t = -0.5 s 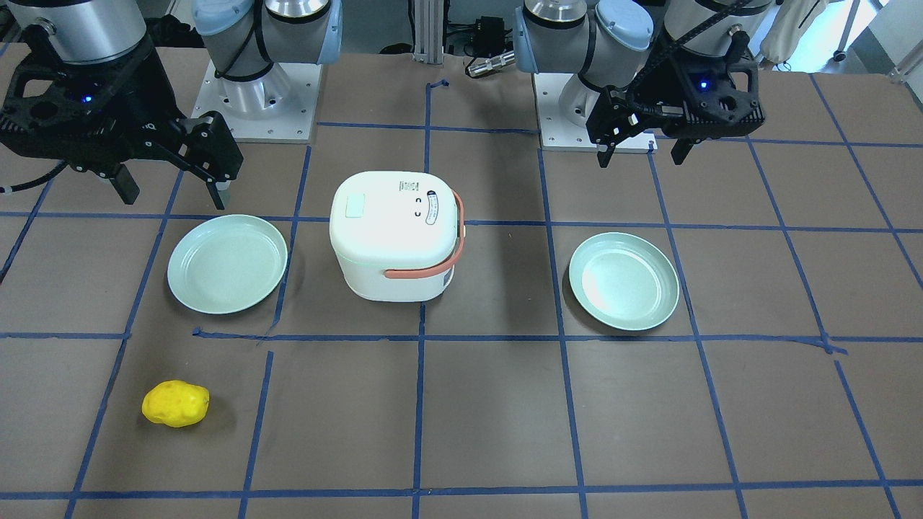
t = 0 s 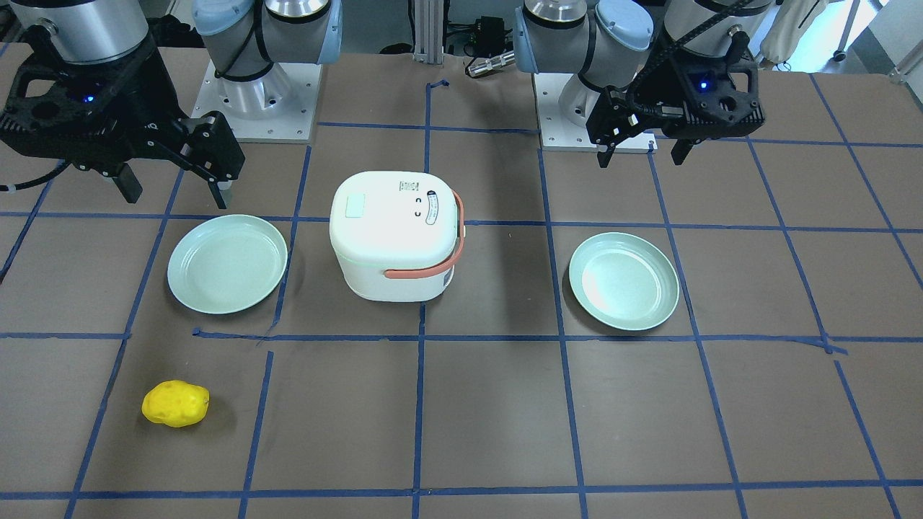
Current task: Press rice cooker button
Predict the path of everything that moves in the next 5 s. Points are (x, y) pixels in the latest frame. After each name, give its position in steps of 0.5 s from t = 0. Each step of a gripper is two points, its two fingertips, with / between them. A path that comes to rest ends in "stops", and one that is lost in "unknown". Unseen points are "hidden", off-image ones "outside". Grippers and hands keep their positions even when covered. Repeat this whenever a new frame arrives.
robot's right gripper: (217, 202)/(133, 195) (217, 202)/(133, 194) (219, 200)/(135, 193) (223, 200)/(140, 193) (258, 203)/(218, 202) (315, 192)/(315, 192) (340, 188)/(340, 188) (344, 199)/(344, 199) (348, 204)/(348, 204) stops

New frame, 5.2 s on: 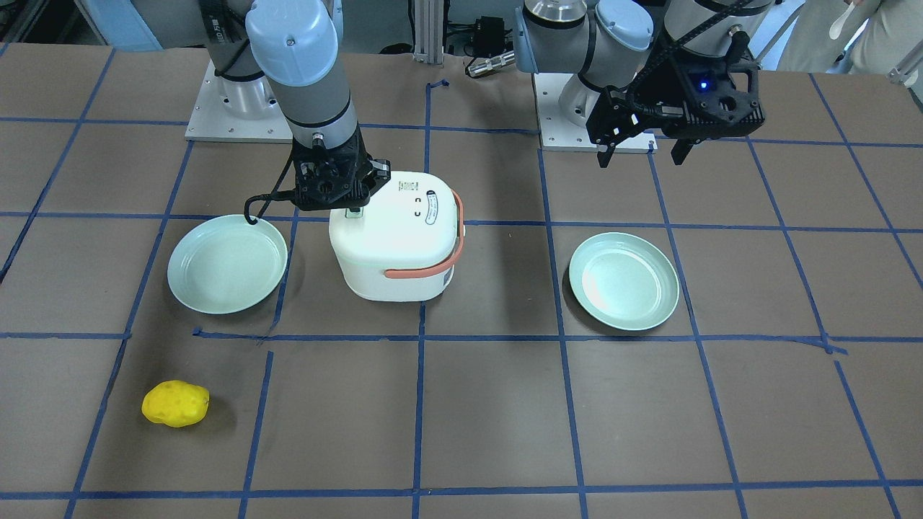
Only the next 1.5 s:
robot's right gripper: (356, 212)/(335, 213) (320, 210)/(250, 208) (242, 209)/(165, 203) (223, 212)/(144, 205)

